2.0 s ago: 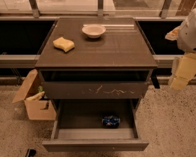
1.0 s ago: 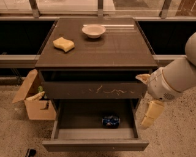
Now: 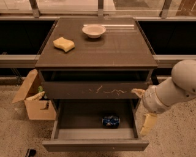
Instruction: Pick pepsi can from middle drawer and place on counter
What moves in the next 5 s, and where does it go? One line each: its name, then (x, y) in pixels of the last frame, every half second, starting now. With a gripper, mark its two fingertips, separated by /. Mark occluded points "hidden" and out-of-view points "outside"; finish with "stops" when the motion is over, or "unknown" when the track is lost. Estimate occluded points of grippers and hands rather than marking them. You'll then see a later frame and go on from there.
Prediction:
robot gripper: (132, 91)/(141, 136) (130, 98)/(138, 139) (129, 104)/(134, 140) (127, 106)/(131, 140) (126, 107)/(130, 140) (125, 103)/(127, 135) (122, 101)/(121, 131) (119, 103)/(117, 131) (116, 105)/(114, 130) (114, 109)/(111, 128) (111, 112)/(109, 127)

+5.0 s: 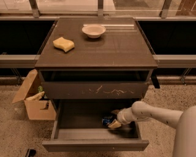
blue Pepsi can: (111, 121) (114, 120) (118, 119) (124, 118) (133, 116) (132, 112) (133, 105) (134, 98) (134, 90) (137, 74) (136, 57)
robot gripper: (111, 112)/(109, 127) (115, 112)/(113, 126) (118, 112)/(118, 126) (124, 111)/(124, 126) (132, 108)/(133, 124) (132, 104)/(133, 120) (132, 97)/(134, 114) (133, 89)/(134, 106) (133, 80)/(135, 98) (136, 64)/(137, 83) (136, 47)/(136, 67)

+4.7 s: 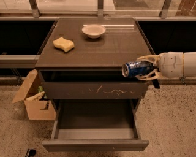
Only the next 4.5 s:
blue Pepsi can: (138, 69) (136, 57) (134, 55) (128, 47) (123, 41) stops
robot gripper: (137, 59)/(138, 78) (136, 47)/(136, 67) (134, 46)/(134, 65) (129, 38)/(128, 56) (125, 33)/(123, 51) (124, 33)/(121, 49) (123, 34)/(119, 48) (125, 32)/(120, 48) (129, 28)/(121, 50) (131, 26)/(121, 51)

